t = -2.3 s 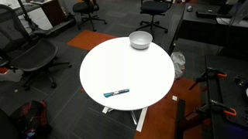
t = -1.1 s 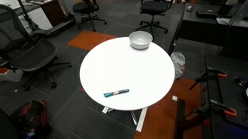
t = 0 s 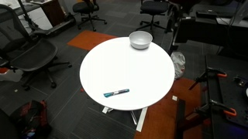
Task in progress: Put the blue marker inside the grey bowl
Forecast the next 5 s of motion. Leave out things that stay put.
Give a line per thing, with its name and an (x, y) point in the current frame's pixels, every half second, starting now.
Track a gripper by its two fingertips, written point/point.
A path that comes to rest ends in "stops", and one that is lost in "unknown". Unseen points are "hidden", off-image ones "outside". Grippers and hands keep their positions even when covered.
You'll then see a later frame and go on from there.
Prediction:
blue marker: (116, 93) (116, 93) (116, 93) (116, 93) (116, 93) (116, 93) (116, 93) (116, 93) (116, 92) (115, 88) (112, 74)
gripper: (168, 32)/(172, 49) (144, 47)/(149, 63) (129, 59)/(134, 74) (121, 66)/(125, 81) (117, 74)/(120, 88) (116, 79)/(121, 93) (115, 83)/(120, 97) (115, 85)/(119, 98) (115, 88)/(117, 95) (115, 90)/(116, 93) (111, 79)/(111, 82)

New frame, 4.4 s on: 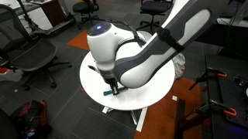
blue marker: (115, 91) (113, 77) (110, 63) (114, 41) (124, 26) (135, 18) (141, 16) (143, 21) (144, 27) (142, 30) (140, 32)
gripper: (115, 90)/(116, 93) (112, 83)/(113, 86) (109, 62)/(109, 65) (113, 41)/(112, 43) (124, 25)/(123, 27) (135, 16)/(134, 18) (142, 14)/(140, 15) (144, 19)/(143, 20) (145, 27)/(143, 28) (144, 32)/(142, 33) (141, 31)/(139, 32)

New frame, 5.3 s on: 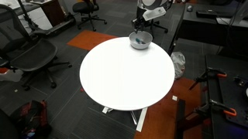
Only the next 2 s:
gripper: (141, 31)/(137, 32) (141, 24)/(132, 27) (142, 9)/(131, 13) outside/(148, 4) outside/(159, 4)

